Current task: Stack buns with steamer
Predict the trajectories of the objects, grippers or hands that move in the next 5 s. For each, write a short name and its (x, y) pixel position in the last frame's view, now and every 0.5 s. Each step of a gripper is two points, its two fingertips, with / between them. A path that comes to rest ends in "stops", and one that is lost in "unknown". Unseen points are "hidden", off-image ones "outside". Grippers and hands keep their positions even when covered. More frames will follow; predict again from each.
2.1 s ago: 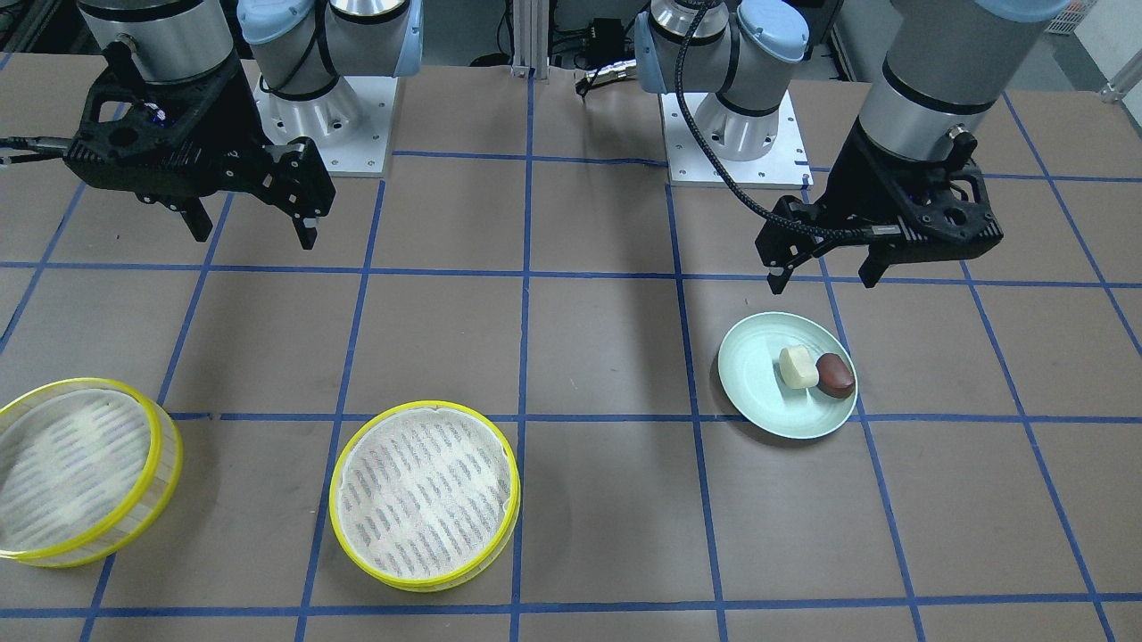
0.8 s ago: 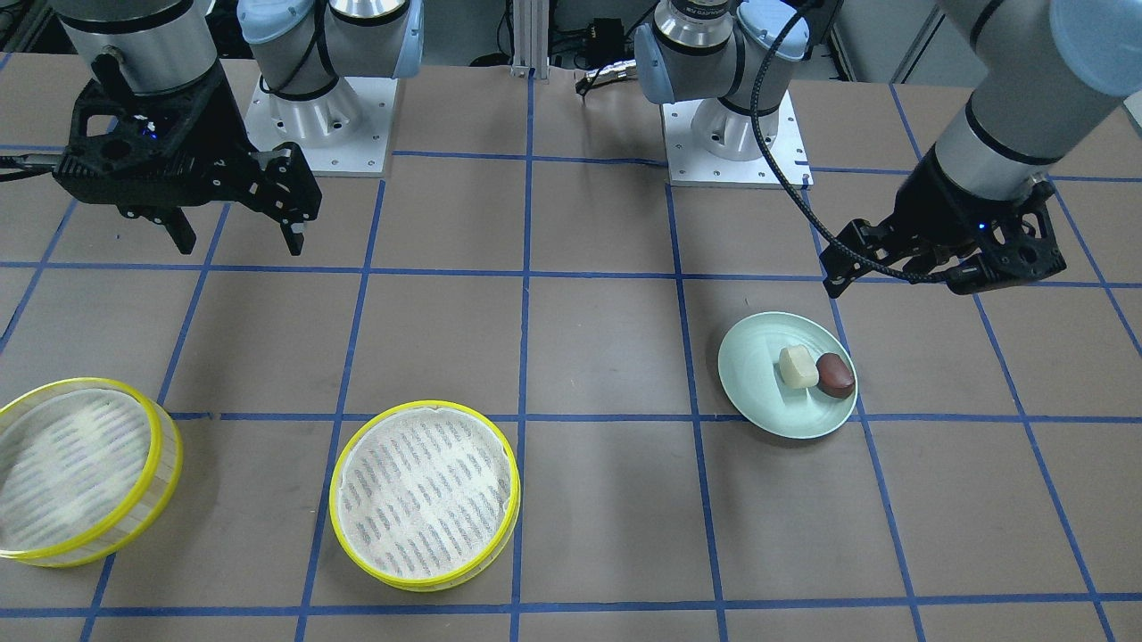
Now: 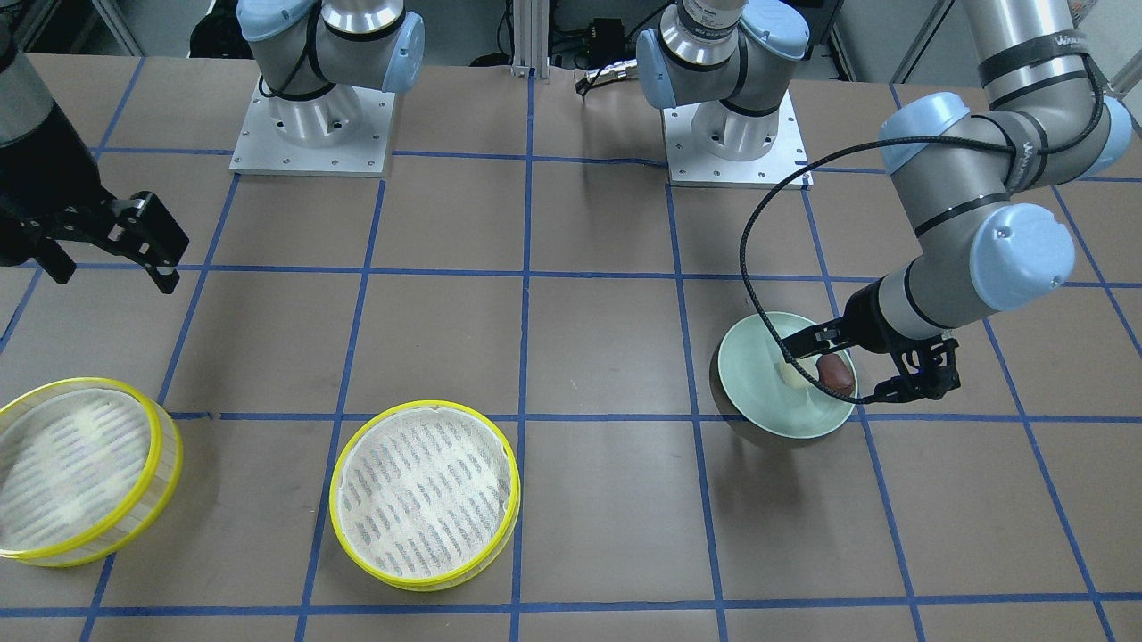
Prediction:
white bun: (796, 367) (796, 367) (796, 369) (796, 372) (796, 374) (724, 401) (631, 434) (538, 468) (523, 469) (510, 469) (498, 469)
yellow-rimmed steamer tray: (79, 471) (79, 471) (79, 471) (79, 471) (79, 471) (76, 467) (72, 463) (68, 458) (95, 449) (122, 440) (150, 431)
robot's left gripper: (845, 338)/(788, 353) (826, 355)/(772, 370) (818, 358)/(765, 372) (817, 361)/(767, 373) (798, 373)/(787, 376) (771, 412)/(764, 415) (656, 462)/(651, 464) (537, 471)/(532, 471) (477, 461)/(472, 461) (483, 456)/(445, 459) (495, 451)/(436, 460)
robot's right gripper: (176, 287)/(80, 278) (71, 349)/outside (5, 428)/outside outside (12, 462)/outside outside outside outside outside (23, 432)/(16, 432) (66, 418)/(58, 417)

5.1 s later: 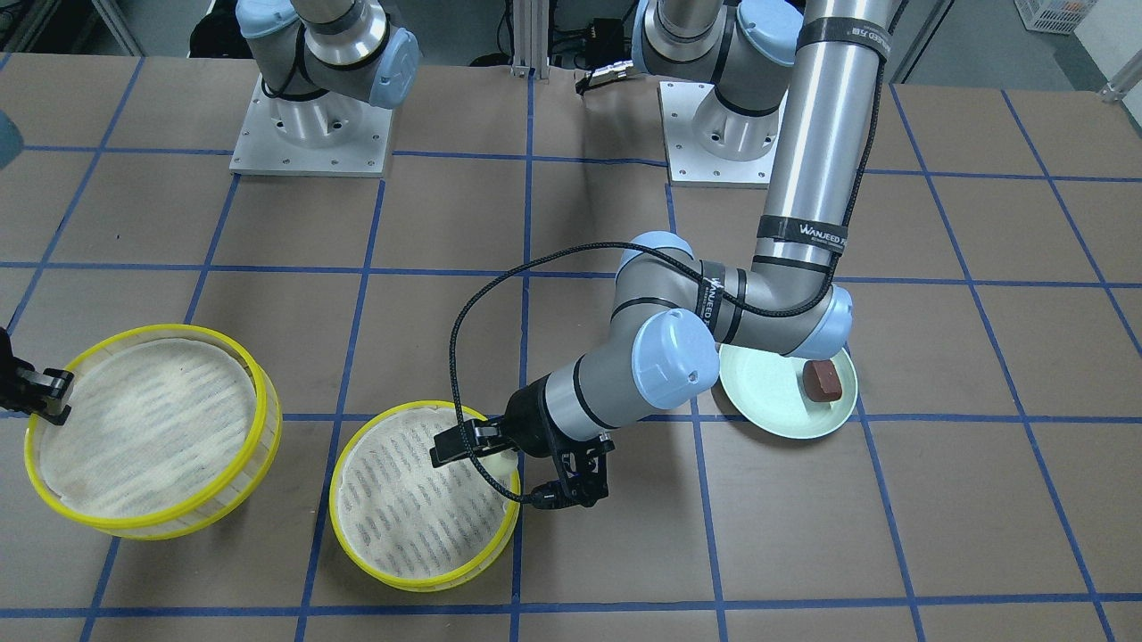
yellow-rimmed steamer tray: (153, 430) (160, 431) (194, 436) (289, 448) (384, 461) (409, 470) (411, 475) stops
robot's left gripper: (495, 451)/(436, 460) (493, 450)/(436, 461) (527, 462)/(467, 475) (685, 456)/(624, 472) (813, 402)/(755, 419) (842, 376)/(791, 390) (835, 362)/(784, 372) (847, 369)/(794, 378) (853, 396)/(802, 406) (846, 395)/(800, 409) (836, 366)/(786, 381)
robot's right gripper: (66, 417)/(59, 417) (68, 415)/(60, 414) (96, 418)/(89, 417) (209, 418)/(201, 417) (312, 426)/(306, 424) (326, 442)/(319, 440) (332, 442)/(326, 440) (334, 452)/(327, 450) (336, 453)/(330, 452) (338, 454)/(328, 451) (342, 432)/(284, 417)

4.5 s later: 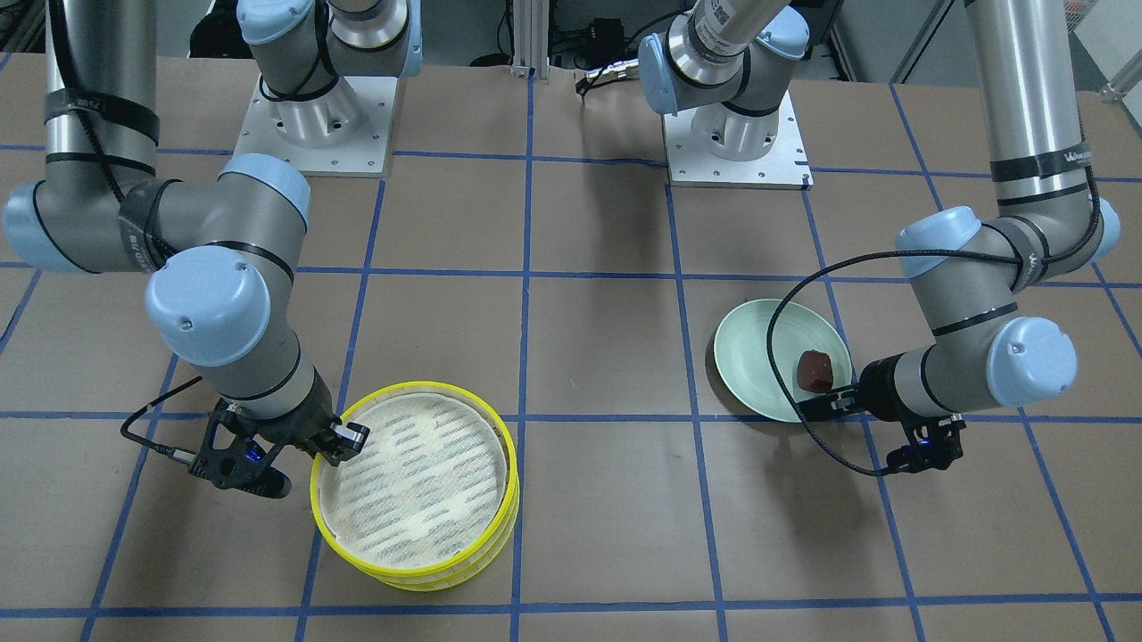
brown bun: (814, 369) (814, 369) (814, 369) (814, 374) (778, 391) (670, 418) (561, 444) (504, 448) (459, 447) (422, 453) (384, 459)
robot's left gripper: (846, 395)/(800, 409) (836, 366)/(786, 381) (834, 356)/(783, 370) (829, 370)/(791, 380) (813, 398)/(803, 402) (722, 436)/(715, 440) (564, 457)/(558, 459) (459, 450)/(452, 451) (471, 441)/(418, 452) (483, 434)/(419, 447) (606, 439)/(537, 445)
robot's right gripper: (338, 454)/(328, 451) (342, 432)/(284, 417) (326, 272)/(238, 264) (308, 184)/(210, 183) (302, 170)/(202, 169) (308, 171)/(211, 169) (314, 166)/(221, 164) stops

